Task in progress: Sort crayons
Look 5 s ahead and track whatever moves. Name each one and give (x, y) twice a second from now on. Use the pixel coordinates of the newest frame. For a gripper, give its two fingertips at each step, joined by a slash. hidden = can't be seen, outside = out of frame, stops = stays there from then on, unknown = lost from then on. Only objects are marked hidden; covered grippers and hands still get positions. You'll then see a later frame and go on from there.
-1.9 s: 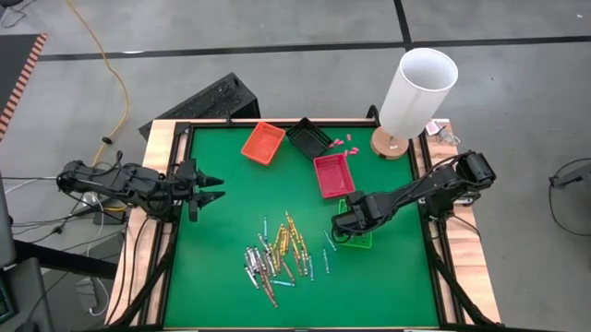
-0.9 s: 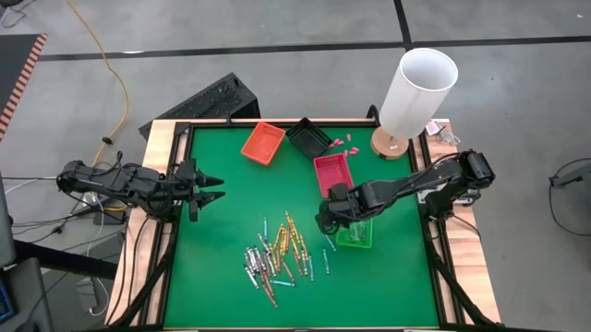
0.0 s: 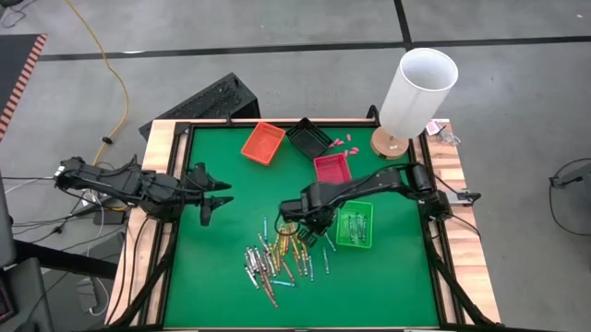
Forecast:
light blue crayon: (330, 241) (330, 241) (330, 241) (330, 241) (330, 241) (330, 241) (330, 240) (330, 240) (330, 241) (325, 239) (327, 223)
robot's right gripper: (323, 231)/(326, 226) (325, 239)/(329, 233) (323, 236)/(328, 229) (323, 236)/(328, 229) (325, 236)/(330, 229) (326, 236)/(330, 230) (323, 237)/(328, 231) (324, 239)/(329, 233) (325, 237)/(325, 237) (320, 236)/(320, 236) (322, 217)/(322, 217)

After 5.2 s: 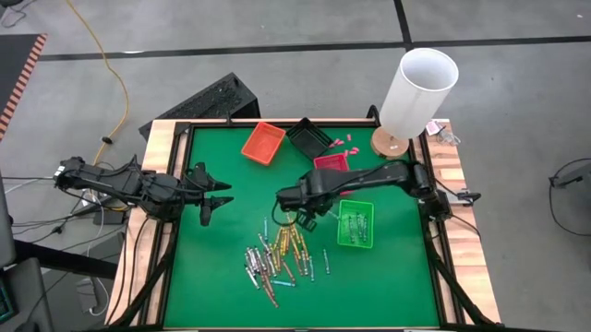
light blue crayon: (331, 213) hidden hidden (351, 228) (350, 228) (350, 229) hidden hidden hidden hidden (350, 229)
robot's right gripper: (324, 205)/(324, 205) (337, 188)/(338, 188) (356, 208)/(356, 208) (354, 216)/(354, 216) (354, 217)/(356, 217) (346, 215)/(352, 214) (304, 222)/(308, 221) (299, 242)/(303, 241) (305, 250)/(309, 250) (298, 235)/(301, 232) (290, 228)/(292, 223)

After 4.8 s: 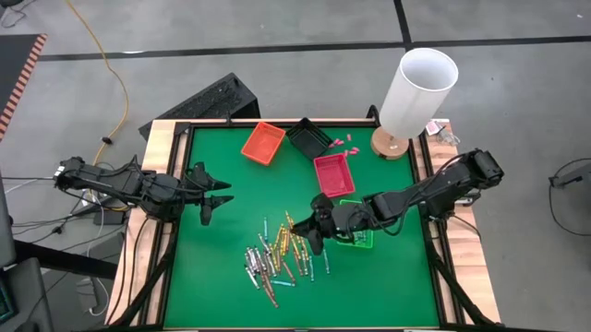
robot's right gripper: (291, 233)/(293, 229) (297, 221)/(300, 218) (304, 216)/(307, 213) (318, 210)/(323, 207) (312, 197)/(316, 194) (311, 208)/(315, 204) (310, 237)/(314, 232) (317, 261)/(325, 254) (324, 261)/(333, 255) (320, 266)/(328, 261) (324, 264)/(325, 263)

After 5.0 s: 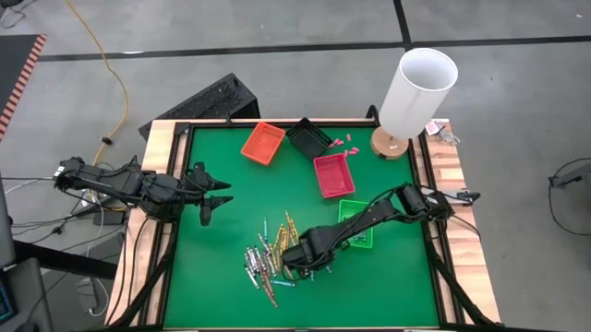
light blue crayon: (325, 262) (324, 262) (328, 250) (339, 241) (350, 232) (361, 223) (359, 229) stops
robot's right gripper: (324, 264)/(325, 263) (324, 260)/(324, 260) (326, 247)/(326, 247) (337, 213)/(337, 212) (359, 193)/(359, 193) (362, 202)/(363, 202) (354, 216)/(354, 216) (353, 219)/(355, 218) (331, 216)/(336, 215) (297, 205)/(299, 203) (296, 213)/(299, 211)

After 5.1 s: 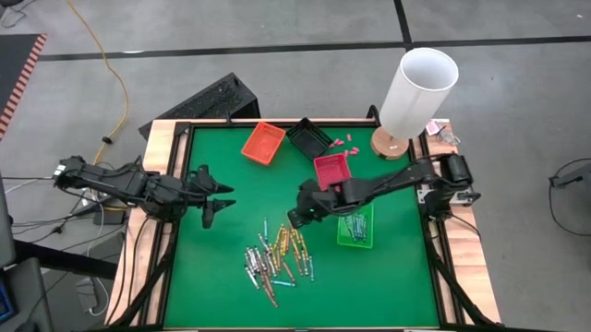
robot's right gripper: (296, 214)/(300, 211) (279, 214)/(283, 211) (265, 219)/(269, 216) (264, 221)/(268, 218) (263, 220)/(267, 217) (263, 225)/(267, 222) (263, 229)/(268, 226) (269, 227)/(269, 227) (270, 207)/(271, 207) (299, 195)/(299, 195) (330, 208)/(330, 208)

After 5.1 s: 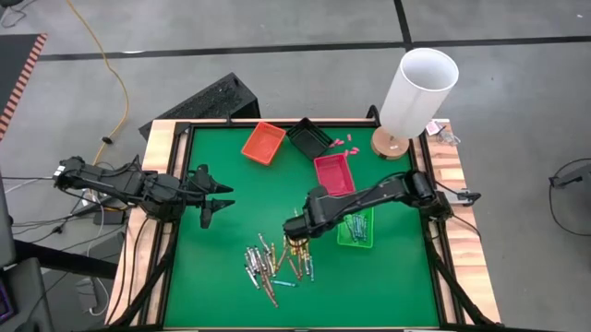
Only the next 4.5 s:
robot's left gripper: (233, 191)/(235, 201) (233, 190)/(235, 200) (234, 190)/(235, 200) (234, 189)/(236, 199) (234, 189)/(236, 199) (234, 189)/(236, 199) (234, 193)/(235, 203) (234, 192)/(236, 201) (232, 181)/(233, 190) (231, 167)/(234, 176)
robot's right gripper: (332, 209)/(332, 209) (355, 205)/(355, 205) (364, 218)/(364, 218) (361, 219)/(365, 218) (357, 214)/(363, 213) (352, 218)/(357, 216) (341, 218)/(347, 216) (316, 210)/(321, 207) (281, 190)/(285, 186) (281, 168)/(284, 161)

